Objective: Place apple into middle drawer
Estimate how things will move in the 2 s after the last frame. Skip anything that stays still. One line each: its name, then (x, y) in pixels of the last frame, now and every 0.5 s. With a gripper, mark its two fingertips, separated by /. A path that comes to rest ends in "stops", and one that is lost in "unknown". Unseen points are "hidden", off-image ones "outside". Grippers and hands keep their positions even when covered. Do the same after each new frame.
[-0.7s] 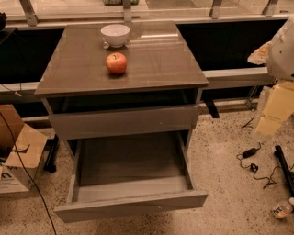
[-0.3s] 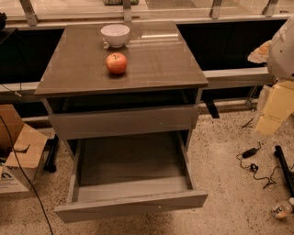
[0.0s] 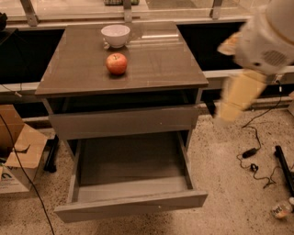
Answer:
robot gripper with yellow fingers: (222, 124)/(217, 117) (184, 110)/(180, 104) (162, 102)/(159, 96) (156, 101)/(153, 95) (165, 111)/(163, 104)

